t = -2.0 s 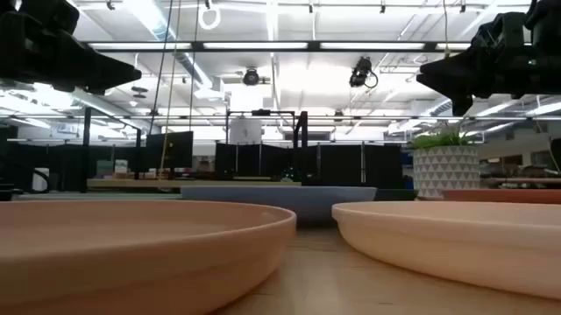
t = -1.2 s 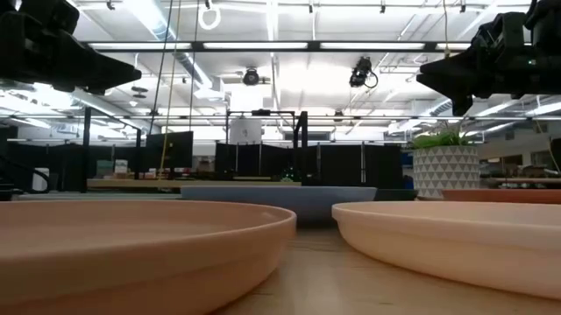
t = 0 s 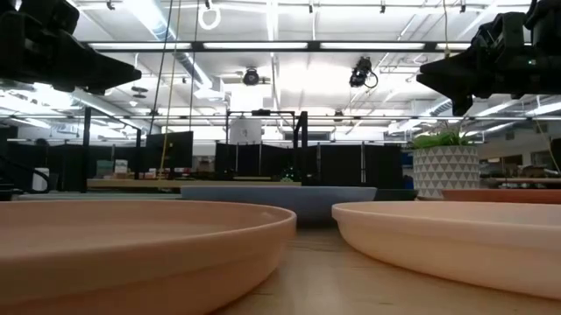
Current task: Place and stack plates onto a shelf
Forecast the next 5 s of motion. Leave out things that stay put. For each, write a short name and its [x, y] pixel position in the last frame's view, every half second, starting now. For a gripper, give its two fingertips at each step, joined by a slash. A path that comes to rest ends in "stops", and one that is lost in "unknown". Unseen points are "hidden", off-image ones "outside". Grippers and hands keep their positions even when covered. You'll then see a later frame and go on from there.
dark green plate: [365, 199] [365, 199] [365, 199] [365, 199] [365, 199] [365, 195] [348, 164] [320, 117] [293, 87] [270, 122] [247, 157]
robot's left gripper: [140, 74]/[134, 70] [141, 48]/[135, 39] outside [140, 14]/outside [138, 6]/outside [145, 25]/[135, 14] [145, 21]/[136, 10] [146, 22]/[136, 10] [157, 43]/[154, 34] [149, 37]/[146, 30] [148, 42]/[144, 36]
robot's right gripper: [419, 70]/[416, 78] [421, 58]/[417, 67] [403, 104]/[402, 109] [392, 164]/[387, 161] [376, 190]/[368, 183] [378, 198]/[377, 197] [369, 161]/[369, 161] [343, 94]/[343, 94] [294, 80]/[293, 79] [255, 108]/[255, 107] [257, 155]/[256, 154]

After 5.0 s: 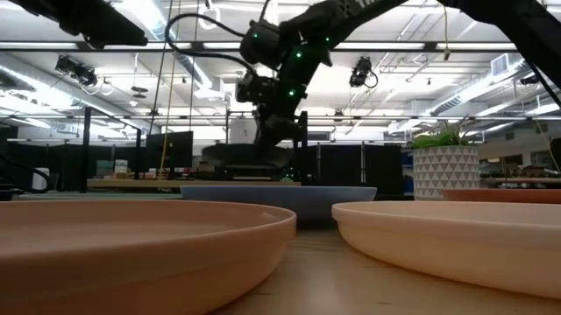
dark green plate: [247, 157] [252, 172] stops
blue plate: [279, 205] [279, 205] [279, 205] [279, 205] [279, 205] [281, 202] [285, 201] [276, 187] [252, 146] [234, 117] [243, 140]
light peach plate: [465, 244] [465, 244] [465, 244] [465, 244] [465, 244] [469, 244] [477, 244] stops
robot's left gripper: [148, 42]/[144, 36] [146, 45]/[142, 39] [143, 51]/[130, 40] [169, 108]/[154, 102] [211, 143]/[193, 145] [206, 191]/[181, 196] [209, 193]/[185, 199] [211, 197]/[210, 198] [192, 122]/[191, 121] [209, 105]/[208, 105] [231, 140]/[231, 140]
robot's right gripper: [257, 155]/[256, 154] [259, 166]/[258, 164] [266, 124]/[263, 123] [312, 116]/[309, 114] [341, 121]/[340, 118] [351, 122]/[350, 120] [353, 127]/[352, 126] [359, 127]/[358, 126] [358, 127]/[358, 125] [356, 122]/[356, 121] [354, 121]/[354, 119]

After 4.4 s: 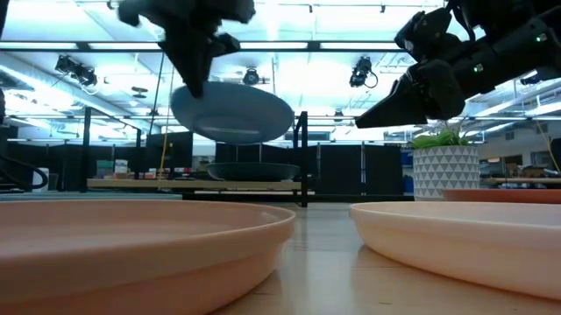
blue plate: [232, 113] [241, 136] [250, 159] [253, 168] stops
pale green plate: [100, 210] [100, 210] [100, 210] [100, 210] [100, 210] [100, 210] [129, 180] [157, 129] [174, 118] [169, 143] [154, 166]
robot's left gripper: [201, 99]/[200, 98] [233, 134]/[232, 135] [236, 149]/[232, 151] [217, 122]/[212, 118] [176, 164]/[183, 164] [157, 206]/[164, 212] [151, 186]/[151, 186] [162, 101]/[162, 101] [177, 117]/[177, 117] [171, 140]/[171, 140] [157, 164]/[157, 164]
robot's right gripper: [356, 124]/[356, 122] [354, 121]/[354, 119] [354, 120]/[354, 119] [357, 127]/[357, 124] [343, 120]/[344, 116] [339, 126]/[339, 122] [339, 126]/[339, 122] [340, 128]/[340, 125] [344, 135]/[343, 132] [348, 132]/[346, 130] [347, 131]/[346, 129]

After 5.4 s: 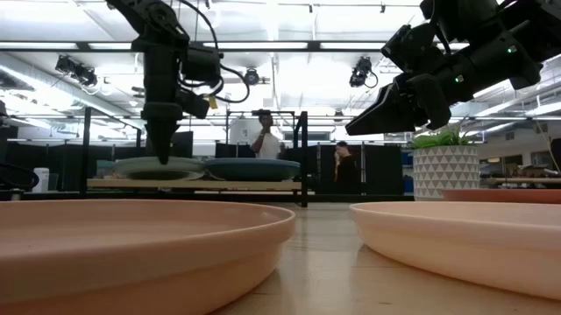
robot's left gripper: [164, 164]/[164, 164] [164, 163]/[164, 163] [145, 152]/[142, 149] [21, 152]/[0, 145] outside outside outside outside outside outside outside
robot's right gripper: [347, 131]/[346, 128] [347, 131]/[346, 128] [347, 130]/[346, 127] [336, 115]/[335, 112] [331, 112]/[331, 110] [330, 105]/[328, 104] [328, 94]/[325, 94] stops

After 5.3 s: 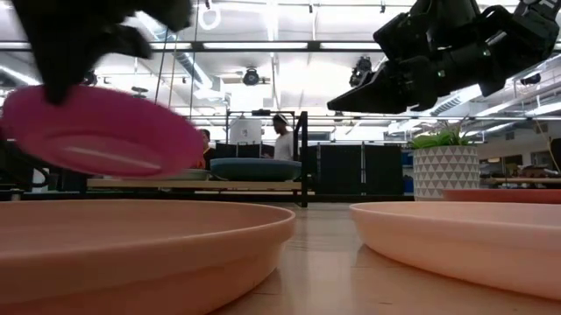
magenta plate: [103, 132] [192, 96] [235, 114] [257, 131] [259, 149] [253, 162] stops
salmon orange plate: [123, 255] [123, 255] [123, 255] [123, 255] [123, 255] [123, 255] [123, 255] [123, 255] [119, 238] [100, 150] [136, 104]
robot's left gripper: [57, 105]/[55, 105] [151, 82]/[150, 82] [210, 108]/[209, 108] [238, 127]/[238, 127] [239, 143]/[237, 143] [234, 128]/[228, 125] [208, 83]/[195, 72] [195, 170]/[183, 169] [172, 212]/[159, 213] [156, 158]/[156, 158] [165, 103]/[165, 103]
robot's right gripper: [332, 105]/[328, 105] [343, 124]/[340, 124] [352, 124]/[347, 124] [354, 129]/[350, 128] [355, 128]/[350, 127] [355, 129]/[351, 128] [354, 126]/[350, 126] stops

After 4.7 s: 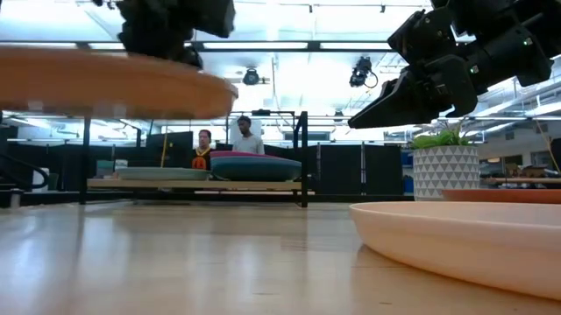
salmon orange plate: [103, 84] [158, 117] [153, 133] [156, 147] [158, 158] [160, 164] [161, 170] stops
robot's left gripper: [166, 110]/[166, 110] [173, 112]/[173, 112] [165, 124]/[165, 124] [164, 144]/[164, 144] [160, 144]/[160, 144] [157, 143]/[157, 143] [158, 142]/[160, 144] [219, 131]/[215, 128] [244, 137]/[234, 135] [221, 124]/[207, 124] [204, 44]/[191, 34]
robot's right gripper: [353, 124]/[349, 123] [353, 122]/[348, 122] [353, 124]/[349, 124] [343, 119]/[341, 118] [342, 116]/[340, 115] [342, 115]/[339, 115] [342, 115]/[339, 115] [344, 125]/[343, 124] [394, 143]/[388, 142] [548, 126]/[519, 131] outside

